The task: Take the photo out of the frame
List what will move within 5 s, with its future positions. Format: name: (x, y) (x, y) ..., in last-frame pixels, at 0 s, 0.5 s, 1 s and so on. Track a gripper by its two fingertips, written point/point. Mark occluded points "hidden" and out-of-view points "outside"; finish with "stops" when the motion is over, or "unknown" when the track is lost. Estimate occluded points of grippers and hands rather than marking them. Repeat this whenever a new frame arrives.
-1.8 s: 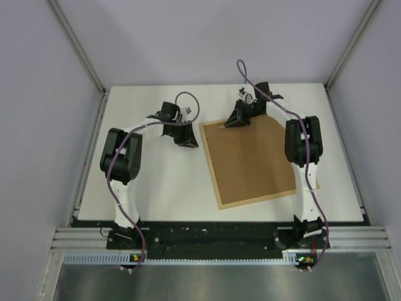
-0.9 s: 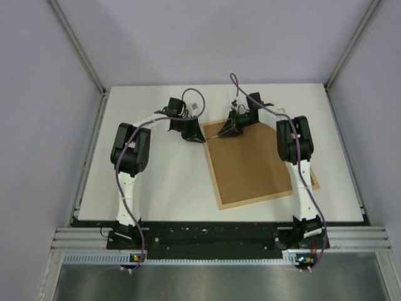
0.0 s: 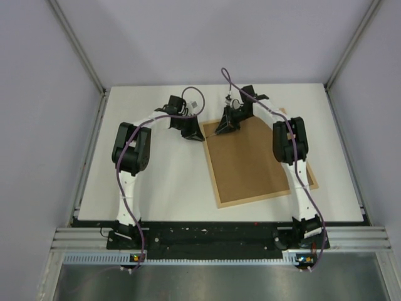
thin clear screwdriver: (217, 133) (210, 131) (213, 132) (217, 133) (229, 143) (231, 144) (231, 145) (231, 145) (236, 143) (246, 137) (254, 133)
robot's left gripper: (203, 140)/(205, 140) (203, 140)/(204, 140) (202, 140)/(204, 140) (203, 134)/(208, 134) (204, 134)/(210, 134) (204, 134)/(208, 134) (198, 141)/(201, 140) (197, 131)/(202, 127) (197, 114)/(207, 115) (201, 122)/(210, 126) (205, 125)/(208, 127)
robot's right gripper: (214, 134)/(215, 135) (208, 134)/(210, 133) (208, 133)/(210, 133) (217, 133)/(219, 133) (230, 144)/(231, 144) (230, 144)/(231, 144) (230, 146)/(231, 146) (230, 146)/(231, 146) (236, 143)/(237, 143) (249, 133)/(250, 134) (251, 133)/(252, 133)

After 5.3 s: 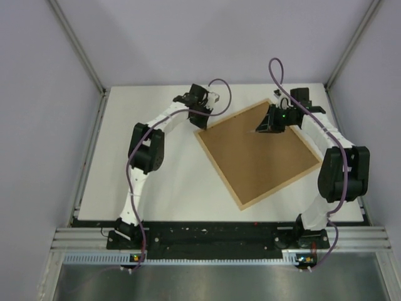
thin clear screwdriver: (258, 130) (244, 139) (230, 147) (224, 154) (222, 156) (222, 156) (222, 155) (225, 154) (226, 153) (224, 154) (223, 151)
robot's left gripper: (203, 128)/(203, 128) (197, 151)/(197, 151) (203, 164)/(206, 165) (204, 156)/(206, 155) (206, 157)/(207, 157) (207, 157)/(207, 157) stops
robot's right gripper: (257, 130)/(258, 131) (250, 134)/(252, 135) (227, 147)/(228, 148) (223, 154)/(224, 155) (221, 156)/(222, 157) (222, 155)/(222, 156) (222, 154)/(222, 155) (224, 153)/(225, 154) (227, 152)/(228, 153) (225, 153)/(225, 154) (224, 153)/(224, 154)

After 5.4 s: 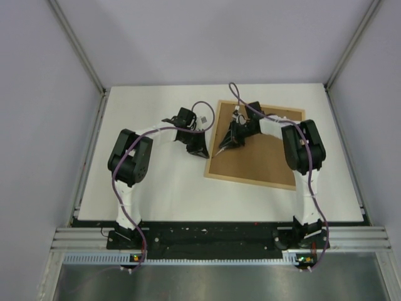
thin clear screwdriver: (222, 149) (223, 142) (232, 145) (241, 157) (238, 149) (229, 133) (228, 128) (228, 129) (229, 131) (228, 134) (229, 136)
robot's left gripper: (209, 157)/(209, 157) (208, 159)/(209, 159) (210, 150)/(215, 150) (212, 154)/(220, 155) (207, 152)/(216, 153) (203, 154)/(212, 156) (205, 157)/(210, 158) (205, 157)/(209, 158) (207, 160)/(211, 160) (213, 165)/(213, 165) (211, 143)/(214, 142)
robot's right gripper: (218, 148)/(219, 149) (206, 139)/(208, 139) (229, 147)/(231, 148) (236, 154)/(237, 154) (234, 149)/(235, 150) (225, 126)/(226, 127) (224, 123)/(225, 124) (225, 124)/(225, 124) (224, 127)/(225, 128) (224, 128)/(225, 129) (225, 133)/(226, 134)

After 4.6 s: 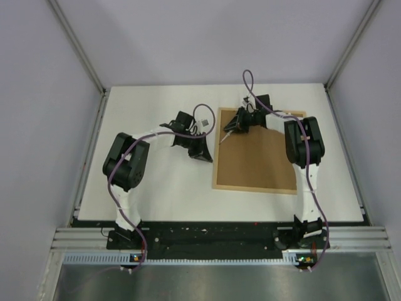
thin clear screwdriver: (227, 135) (230, 137) (232, 137) (234, 137) (235, 138) (236, 138) (237, 137) (237, 137) (238, 137) (241, 142) (239, 146)
robot's left gripper: (212, 161)/(212, 161) (213, 142)/(216, 142) (222, 143)/(226, 143) (229, 147)/(232, 147) (225, 141)/(229, 142) (230, 147)/(234, 149) (229, 146)/(232, 147) (229, 146)/(232, 148) (232, 148)/(232, 148) (233, 155)/(233, 155) (229, 157)/(229, 157)
robot's right gripper: (223, 130)/(224, 131) (226, 132)/(227, 133) (228, 128)/(228, 129) (229, 128)/(230, 129) (231, 133)/(232, 134) (230, 132)/(231, 133) (233, 134)/(234, 134) (232, 132)/(233, 133) (230, 132)/(231, 133) (234, 133)/(234, 134) (234, 145)/(234, 142)

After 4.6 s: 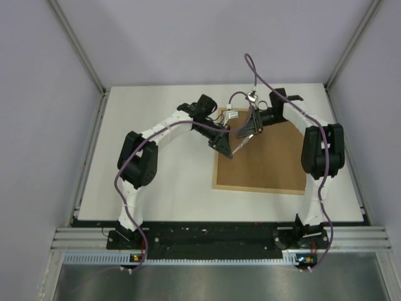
thin clear screwdriver: (242, 144) (237, 147) (232, 150) (233, 153) (237, 151) (235, 135) (233, 134) (235, 138) (237, 144) (236, 147) (233, 146)
robot's left gripper: (232, 157)/(232, 157) (228, 158)/(228, 158) (226, 158)/(226, 158) (224, 155)/(224, 155) (207, 138)/(214, 137) (204, 140)/(213, 138) (207, 138)/(216, 137) (213, 141)/(220, 140) (216, 142)/(222, 141) stops
robot's right gripper: (235, 136)/(235, 137) (231, 148)/(231, 146) (230, 149)/(230, 149) (229, 148)/(229, 147) (238, 149)/(239, 149) (235, 130)/(236, 131) (229, 134)/(230, 134) (232, 139)/(233, 139) (238, 140)/(239, 140) (234, 146)/(234, 147) (233, 145)/(233, 146)

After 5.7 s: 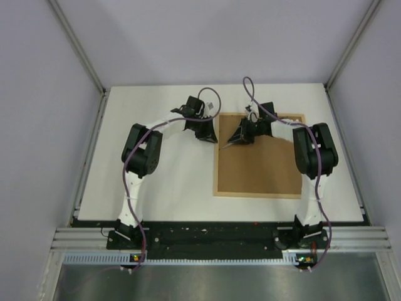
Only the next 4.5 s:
thin clear screwdriver: (229, 144) (224, 134) (232, 135) (247, 141) (248, 140) (248, 143) (249, 145) (249, 147) (248, 142) (246, 126)
robot's left gripper: (216, 142)/(218, 142) (216, 140)/(217, 140) (216, 145)/(223, 145) (214, 148)/(222, 149) (216, 146)/(220, 147) (216, 146)/(222, 147) (217, 146)/(222, 147) (220, 145)/(220, 145) (215, 144)/(218, 144) (219, 132)/(222, 131)
robot's right gripper: (228, 142)/(228, 143) (214, 133)/(216, 133) (241, 128)/(242, 128) (247, 139)/(248, 140) (248, 137)/(249, 137) (249, 142)/(250, 142) (249, 142)/(250, 143) (248, 144)/(250, 144) (247, 143)/(248, 143) (246, 124)/(247, 124)

